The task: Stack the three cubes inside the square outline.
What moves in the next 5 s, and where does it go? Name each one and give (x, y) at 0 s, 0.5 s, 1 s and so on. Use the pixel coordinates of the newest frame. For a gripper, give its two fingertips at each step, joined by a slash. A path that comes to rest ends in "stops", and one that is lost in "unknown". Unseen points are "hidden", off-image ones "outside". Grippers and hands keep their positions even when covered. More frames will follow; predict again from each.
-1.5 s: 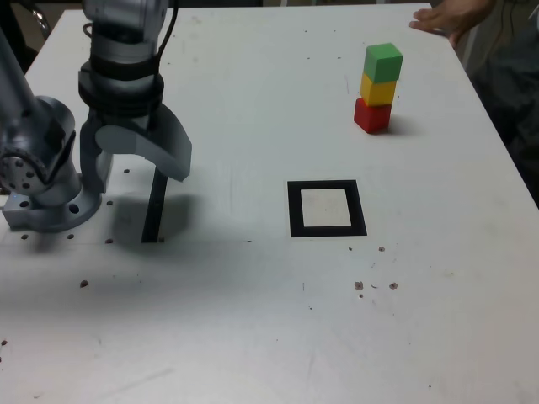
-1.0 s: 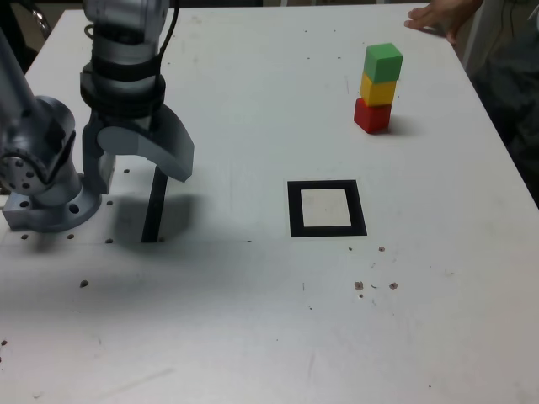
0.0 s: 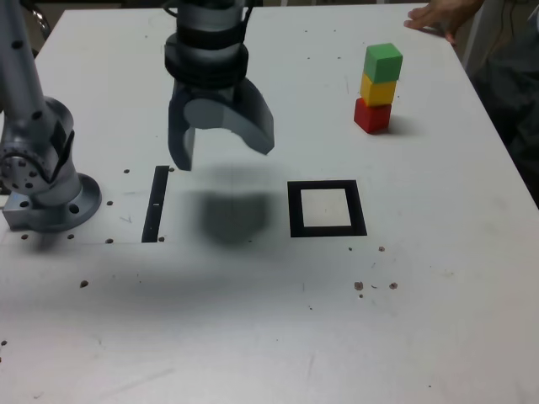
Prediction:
yellow cube: (378, 87) (378, 87) (378, 87) (378, 87) (378, 87) (378, 87) (378, 87) (378, 87) (377, 87) (372, 87) (346, 98)
green cube: (382, 63) hidden hidden hidden (382, 63) (382, 63) (382, 63) (382, 63) (380, 64) (372, 64) (316, 87)
gripper: (260, 171)/(186, 162) (310, 157)/(239, 147) (363, 146)/(291, 139) (408, 139)/(337, 133) (448, 135)/(377, 129) (476, 134)/(405, 129) (486, 123)/(416, 121) (481, 107)/(415, 108) (475, 103)/(410, 105) (466, 95)/(401, 96) (450, 95)/(385, 93)

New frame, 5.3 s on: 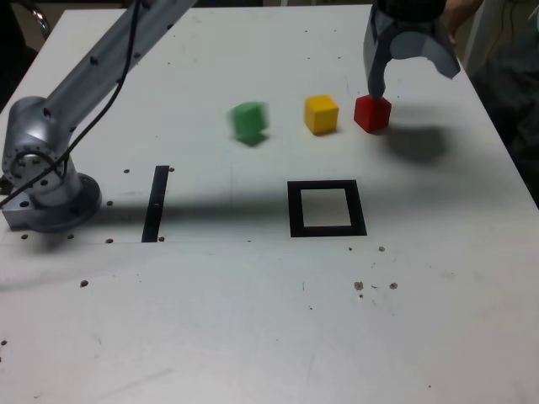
red cube: (372, 113) (372, 113) (372, 113) (372, 113) (372, 113) (372, 113) (366, 111) (364, 110) (345, 130) (327, 150) (319, 171)
green cube: (248, 121) (178, 129) stops
gripper: (442, 94)/(377, 91) (423, 93)/(359, 88) (405, 98)/(346, 91) (397, 117)/(341, 108) (394, 126)/(343, 118) (375, 125)/(346, 121) (364, 124)/(347, 122) (363, 125)/(346, 122) (353, 120)/(333, 116) (333, 145)/(311, 141) (320, 184)/(298, 181)

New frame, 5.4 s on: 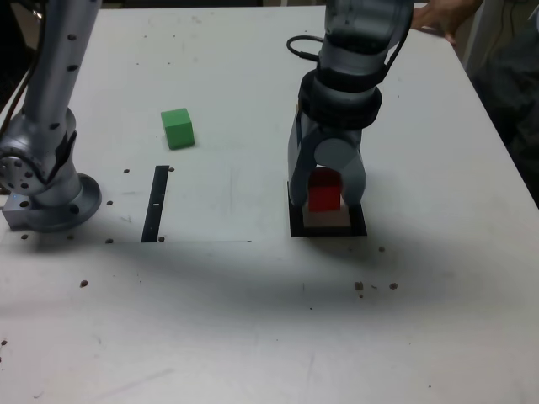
yellow cube: (313, 115) (313, 115) hidden (313, 115) (313, 115) (313, 115) (314, 115) (313, 116) (310, 120) (310, 121) (315, 135)
gripper: (327, 201)/(305, 199) (331, 208)/(306, 205) (368, 208)/(300, 199) (352, 151)/(284, 146) (333, 108)/(273, 107) (337, 115)/(285, 113) (319, 126)/(290, 123) (311, 128)/(295, 126) (310, 129)/(293, 127) (309, 130)/(291, 128) (314, 144)/(293, 140)

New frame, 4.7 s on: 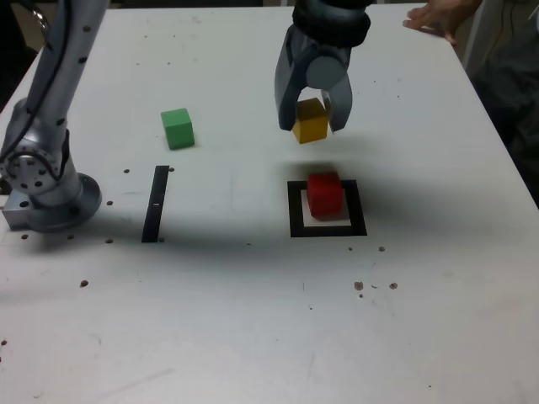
yellow cube: (310, 120) (319, 145) (317, 175) stops
green cube: (178, 129) (178, 129) (178, 129) (178, 129) (178, 129) (178, 129) (178, 129) (178, 129) (178, 129) (182, 129) (193, 123)
gripper: (311, 130)/(291, 127) (321, 154)/(298, 150) (327, 174)/(305, 169) (377, 178)/(305, 161) (381, 161)/(307, 147) (329, 124)/(254, 112) (260, 105)/(189, 95) (215, 115)/(149, 111) (204, 130)/(146, 128) (190, 147)/(158, 145) (189, 145)/(172, 145)

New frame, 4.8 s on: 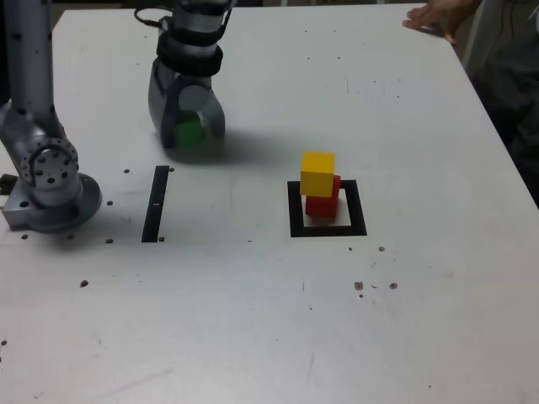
green cube: (187, 129) (203, 114) (219, 99) (253, 106) (292, 119) (323, 131) (322, 140) (322, 149) stops
gripper: (186, 146)/(169, 145) (189, 144)/(172, 144) (213, 123)/(194, 123) (272, 106)/(251, 104) (312, 130)/(290, 127) (325, 153)/(303, 148) (324, 164)/(302, 159) (367, 177)/(294, 157) (367, 148)/(292, 132) (295, 116)/(217, 102) (215, 141)/(140, 130)

